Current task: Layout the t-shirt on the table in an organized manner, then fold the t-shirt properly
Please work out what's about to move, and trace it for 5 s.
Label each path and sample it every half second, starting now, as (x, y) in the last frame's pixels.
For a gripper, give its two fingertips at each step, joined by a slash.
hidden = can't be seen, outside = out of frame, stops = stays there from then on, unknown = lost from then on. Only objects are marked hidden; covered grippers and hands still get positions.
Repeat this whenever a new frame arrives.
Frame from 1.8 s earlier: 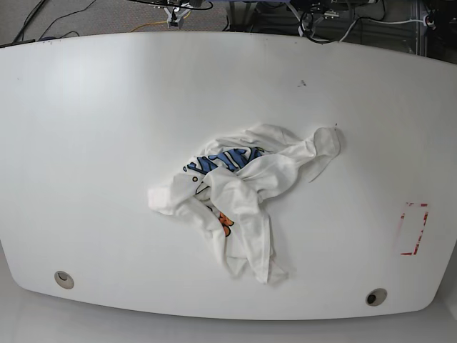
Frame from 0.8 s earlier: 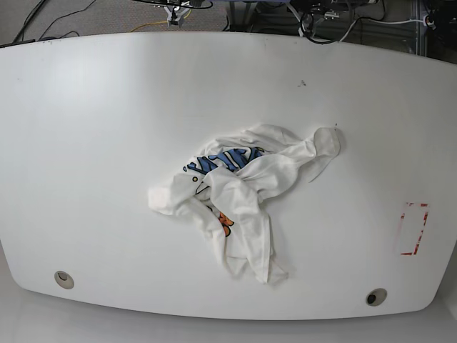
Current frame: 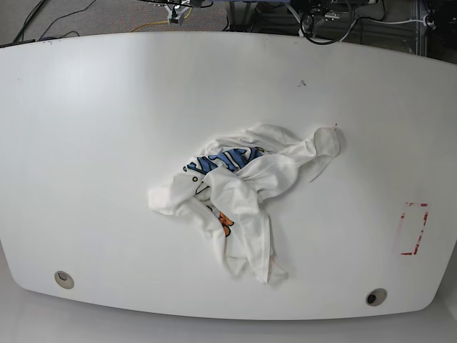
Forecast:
robot's left gripper: (300, 12)/(291, 10) (302, 11)/(292, 9) (302, 11)/(293, 9) (306, 9)/(296, 8) (312, 9)/(302, 7) (321, 8)/(311, 7) (326, 5)/(315, 3) outside (349, 5)/(336, 2) (365, 17)/(352, 14) (375, 30)/(361, 28)
robot's right gripper: outside (196, 2)/(192, 1) outside outside outside outside outside outside outside outside (155, 10)/(152, 10)

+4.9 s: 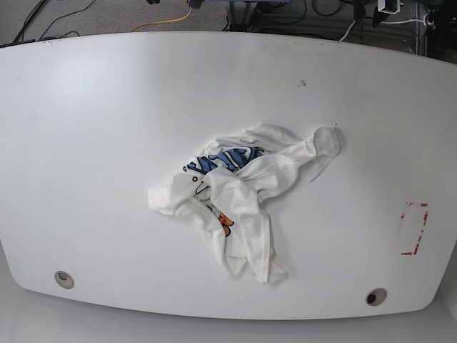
robot's left gripper: (375, 28)/(361, 26) (375, 50)/(362, 48) (380, 95)/(366, 93) (392, 127)/(377, 126) (399, 139)/(372, 137) (403, 137)/(375, 136) (406, 134)/(379, 133) (406, 134)/(379, 133) (406, 134)/(379, 133) (406, 134)/(379, 133) (384, 142)/(356, 138)
robot's right gripper: (155, 4)/(152, 4) (155, 39)/(152, 39) (160, 80)/(157, 80) (202, 127)/(198, 128) (209, 173)/(190, 177) (249, 174)/(230, 182) (242, 176)/(216, 188) (230, 173)/(205, 184) (216, 178)/(212, 180) (218, 184)/(217, 185) (223, 195)/(222, 196)

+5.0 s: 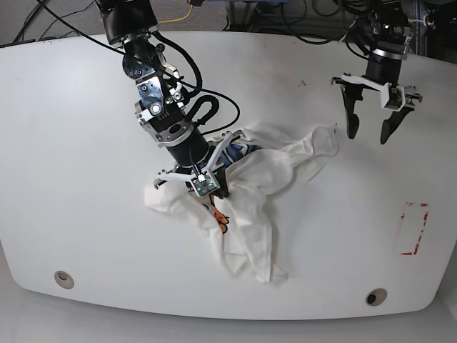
white printed t-shirt: (241, 190) (241, 191) (241, 191) (241, 191) (241, 191) (240, 191) (237, 191) (237, 191) (242, 197) (246, 209) (255, 242)
robot's left gripper: (384, 142)/(356, 138) (377, 149)/(350, 145) (360, 153)/(335, 147) (349, 147)/(326, 143) (343, 145)/(322, 143) (337, 149)/(317, 148) (322, 155)/(302, 154) (312, 150)/(312, 150) (337, 185)/(336, 185) (348, 240)/(347, 240) (368, 314)/(367, 314)
robot's right gripper: (223, 195)/(222, 196) (221, 205)/(219, 206) (216, 217)/(215, 218) (214, 219)/(213, 220) (213, 219)/(212, 220) (213, 219)/(212, 220) (213, 219)/(212, 220) (213, 219)/(212, 220) (163, 251)/(161, 252) (155, 279)/(153, 280) (143, 338)/(141, 339)

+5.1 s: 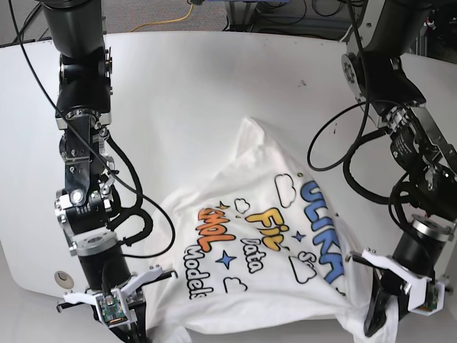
white printed t-shirt: (257, 250) (261, 293) (275, 318) (271, 282) (255, 232) (247, 199) (250, 180) (253, 165) (255, 158) stops
robot's left gripper: (372, 331)/(370, 331) outside outside (381, 329)/(380, 328) (369, 246)/(368, 246) (361, 167)/(360, 167) (375, 116)/(374, 116) (373, 101)/(371, 101) (386, 102)/(370, 97) (384, 79)/(364, 72) (390, 95)/(371, 89)
robot's right gripper: outside outside outside (103, 318)/(101, 318) (121, 244)/(119, 244) (144, 182)/(143, 182) (153, 138)/(152, 138) (155, 119)/(147, 120) (172, 113)/(128, 117) (171, 118)/(128, 121) (169, 152)/(123, 155)

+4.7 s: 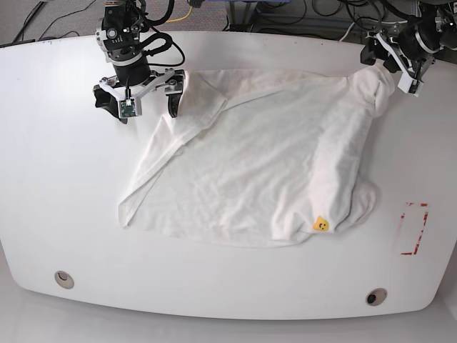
white printed t-shirt: (255, 157) (255, 157) (255, 157) (255, 157) (255, 157) (255, 157) (255, 157) (255, 157) (248, 144) (240, 135) (236, 131)
robot's left gripper: (384, 74)/(364, 68) (406, 112)/(386, 107) (446, 139)/(427, 136) outside/(441, 149) outside/(442, 147) outside/(442, 147) (456, 149)/(437, 148) (451, 151)/(431, 148) (433, 162)/(412, 157) (410, 172)/(389, 167) (404, 139)/(383, 135)
robot's right gripper: (171, 120)/(128, 124) (168, 171)/(122, 173) (176, 208)/(133, 211) (181, 245)/(143, 247) (146, 240)/(112, 237) (134, 216)/(101, 213) (146, 217)/(113, 215) (130, 215)/(129, 215) (110, 191)/(109, 191) (99, 140)/(98, 140) (104, 133)/(103, 133)

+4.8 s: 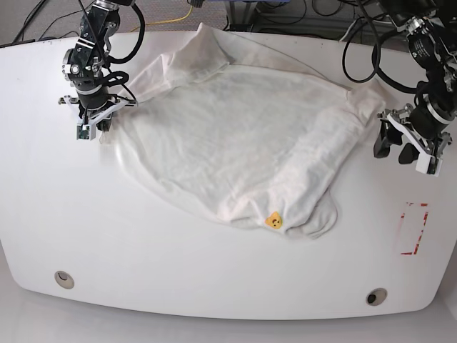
white printed t-shirt: (236, 131) (236, 131) (236, 131) (236, 131) (236, 131) (236, 131) (236, 131) (235, 131) (221, 138) (184, 156) (155, 159)
robot's left gripper: (399, 163)/(378, 158) (410, 139)/(389, 136) (411, 138)/(390, 135) (426, 120)/(405, 119) (435, 118)/(415, 118) (435, 115)/(414, 115) (435, 115)/(415, 115) (435, 115)/(415, 115) (435, 115)/(415, 115) (430, 116)/(409, 113) (377, 124)/(356, 114)
robot's right gripper: (104, 132)/(103, 132) (105, 133)/(103, 133) (115, 163)/(73, 160) (169, 202)/(126, 211) (229, 207)/(193, 230) (238, 217)/(205, 237) (243, 209)/(211, 229) (241, 204)/(224, 215) (220, 214)/(218, 215) (140, 220)/(138, 220) (101, 204)/(99, 203)

